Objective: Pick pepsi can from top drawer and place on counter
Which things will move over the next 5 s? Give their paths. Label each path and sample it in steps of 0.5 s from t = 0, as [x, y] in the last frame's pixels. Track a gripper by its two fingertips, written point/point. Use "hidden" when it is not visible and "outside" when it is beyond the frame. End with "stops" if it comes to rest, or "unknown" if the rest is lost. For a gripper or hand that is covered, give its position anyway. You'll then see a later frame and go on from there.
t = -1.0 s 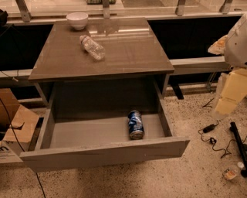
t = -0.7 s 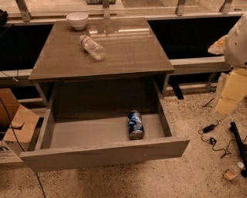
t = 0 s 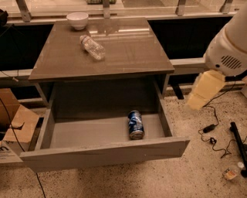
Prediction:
robot gripper with yellow fingers: [189, 109]/[206, 59] [167, 108]/[191, 68] [160, 108]/[185, 72] [153, 107]/[180, 75] [137, 107]/[167, 84] [123, 109]/[156, 94] [114, 113]/[147, 101] [114, 118]/[147, 109] [117, 123]/[151, 116] [121, 127]/[154, 119] [128, 130]/[147, 124]

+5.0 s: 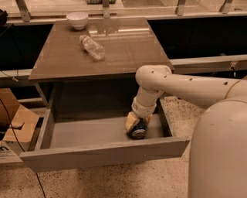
blue pepsi can: [137, 125] [136, 120] [139, 107] [144, 90] [149, 73] [141, 55] [134, 37] [129, 41] [128, 48] [128, 52] [127, 53]
robot gripper with yellow fingers: [128, 130]/[147, 124] [128, 125]/[145, 118] [131, 113]/[146, 105] [137, 98]/[150, 88] [142, 82]/[154, 72] [135, 64]/[146, 54] [128, 46]/[139, 37] [124, 49]/[135, 40] [123, 55]/[134, 46] [123, 58]/[134, 50] [121, 59]/[132, 51]

